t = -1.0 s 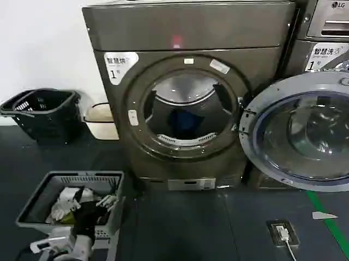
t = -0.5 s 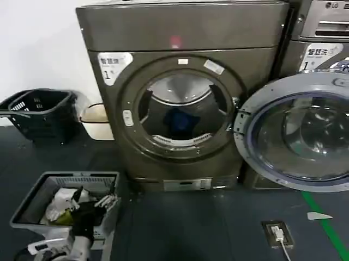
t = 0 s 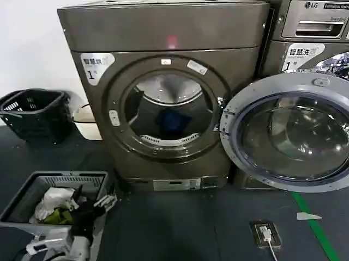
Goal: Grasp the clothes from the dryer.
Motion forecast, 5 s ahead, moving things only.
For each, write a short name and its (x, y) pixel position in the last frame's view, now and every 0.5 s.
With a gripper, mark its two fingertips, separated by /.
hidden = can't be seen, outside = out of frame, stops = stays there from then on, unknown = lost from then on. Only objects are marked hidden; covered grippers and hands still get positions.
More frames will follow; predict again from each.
blue cloth: (173, 121) (163, 121) (156, 122) (152, 123) (152, 126) (151, 132) (148, 137) (147, 145) (147, 153) (148, 160) (148, 166)
black robot gripper: (82, 185)/(113, 182) (81, 185)/(113, 182) (81, 185)/(113, 182) (82, 185)/(113, 182) (83, 183)/(114, 179) (84, 184)/(115, 181) (85, 184)/(116, 181) (85, 184)/(115, 181) (85, 184)/(115, 181) (86, 183)/(116, 180) (95, 174)/(123, 172)

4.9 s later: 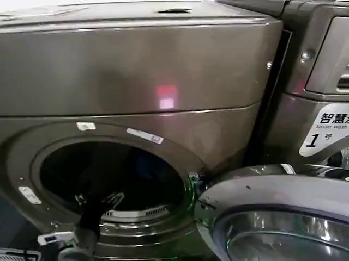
black robot gripper: (92, 180)/(121, 178) (109, 151)/(133, 150) (118, 142)/(139, 142) (123, 143)/(143, 145) (125, 155)/(146, 156) (126, 155)/(140, 164) (128, 155)/(140, 167) (134, 157)/(140, 163) (134, 146)/(138, 148) (129, 134)/(133, 136) (125, 133)/(129, 134)

